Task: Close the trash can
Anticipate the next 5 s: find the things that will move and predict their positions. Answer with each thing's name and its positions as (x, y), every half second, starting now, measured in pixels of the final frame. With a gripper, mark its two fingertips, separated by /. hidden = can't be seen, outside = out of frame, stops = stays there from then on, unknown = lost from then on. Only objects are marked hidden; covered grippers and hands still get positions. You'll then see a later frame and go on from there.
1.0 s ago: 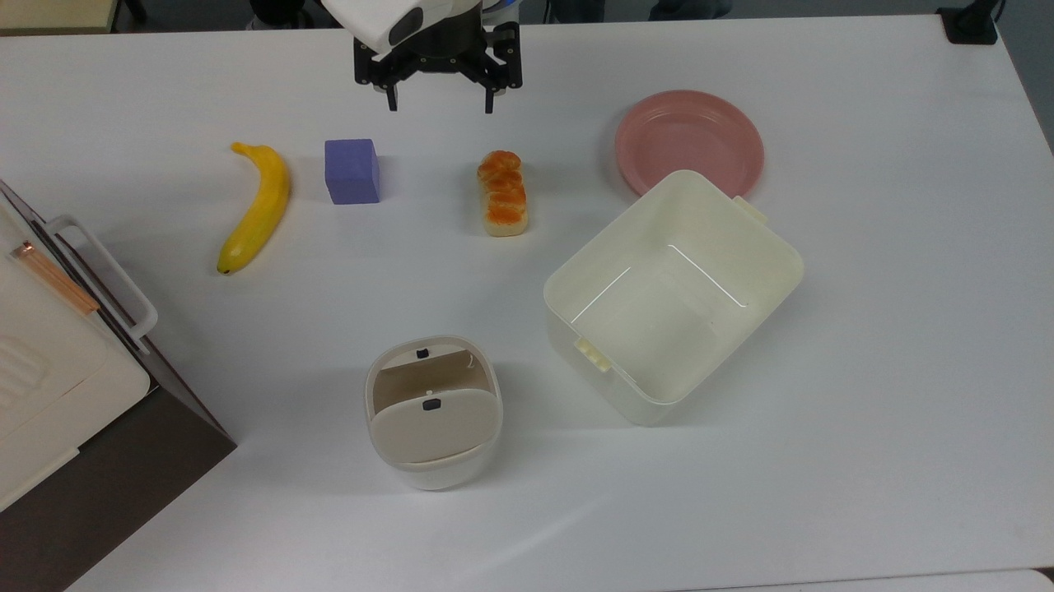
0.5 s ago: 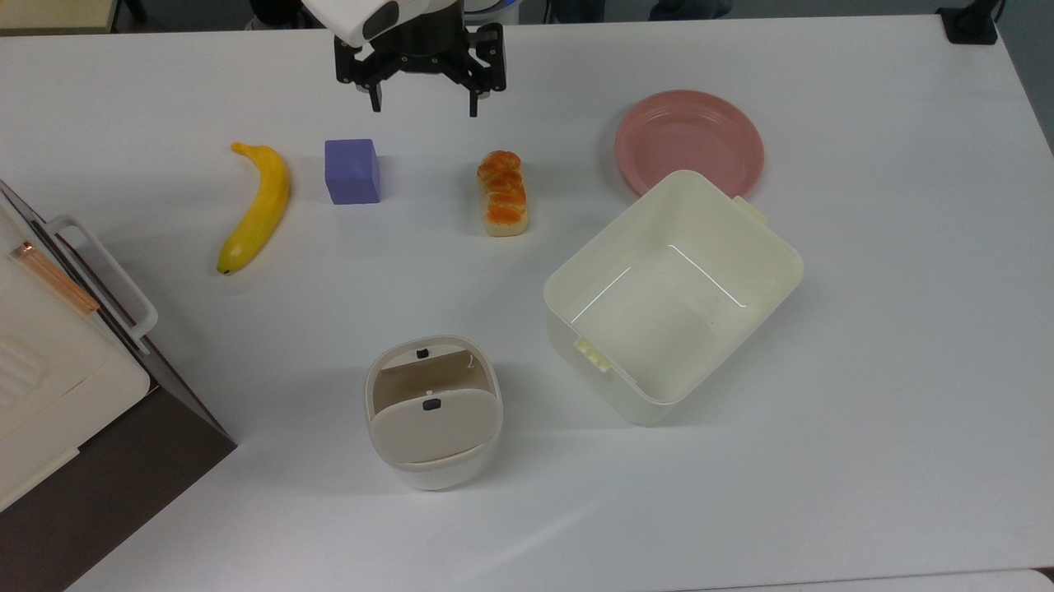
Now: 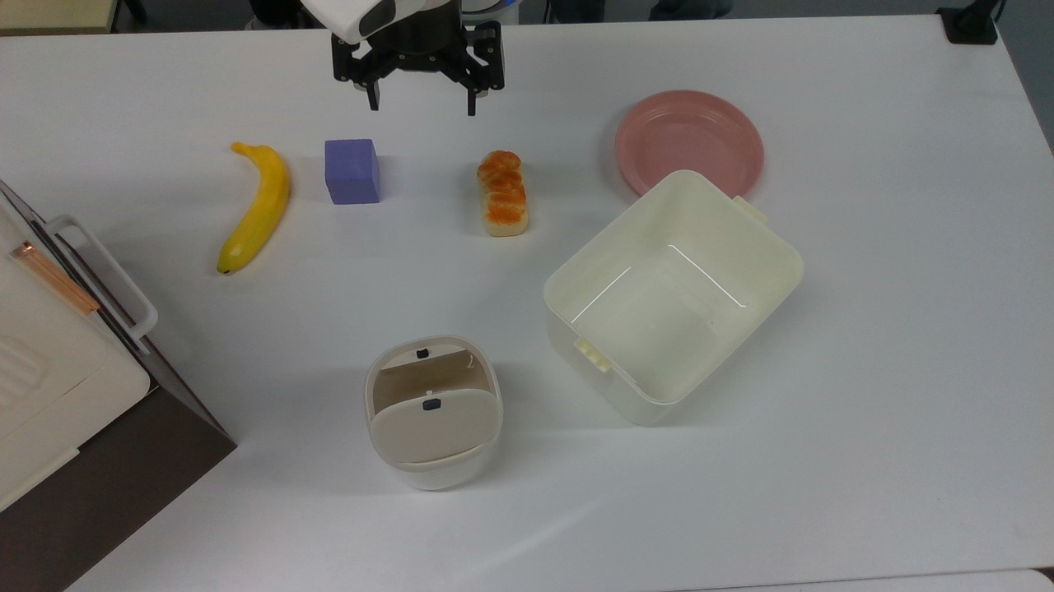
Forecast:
beige trash can lid: (435, 426) (435, 426) (435, 426) (435, 426) (435, 426) (435, 426) (435, 426) (434, 419) (432, 402) stops
gripper: (380, 105)/(469, 109) (380, 104)/(468, 109) (381, 111)/(468, 116) (412, 131)/(457, 133) (402, 185)/(409, 185) (375, 293)/(376, 293) (408, 400)/(409, 400) (433, 427)/(433, 427) (427, 402)/(427, 402) (430, 398)/(430, 399) (404, 372)/(425, 374)

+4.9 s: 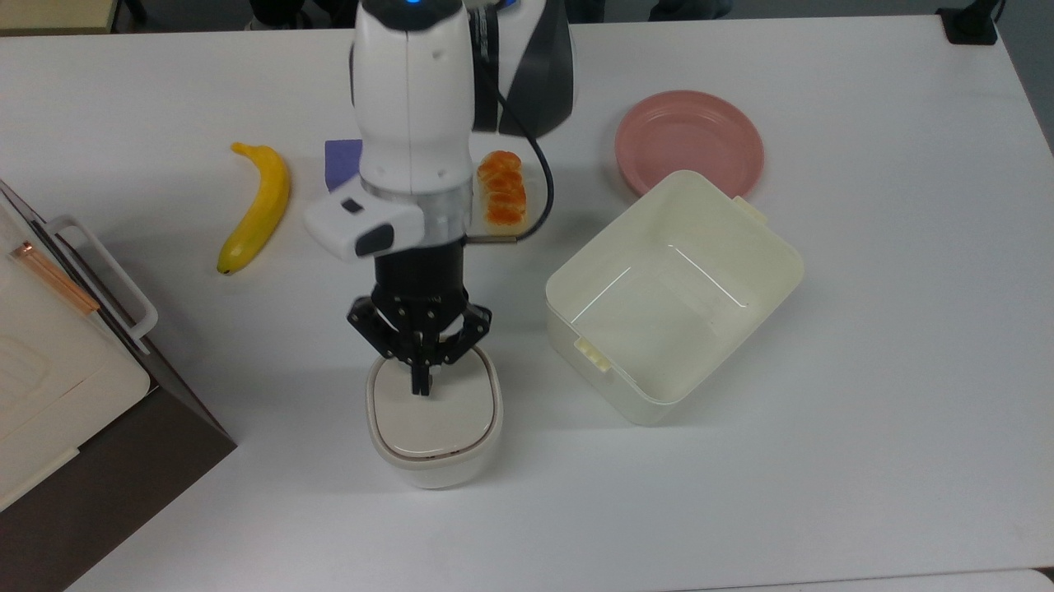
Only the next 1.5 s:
gripper: (422, 392)/(427, 392) (377, 238)/(452, 246) (378, 105)/(468, 111) (387, 95)/(475, 99)

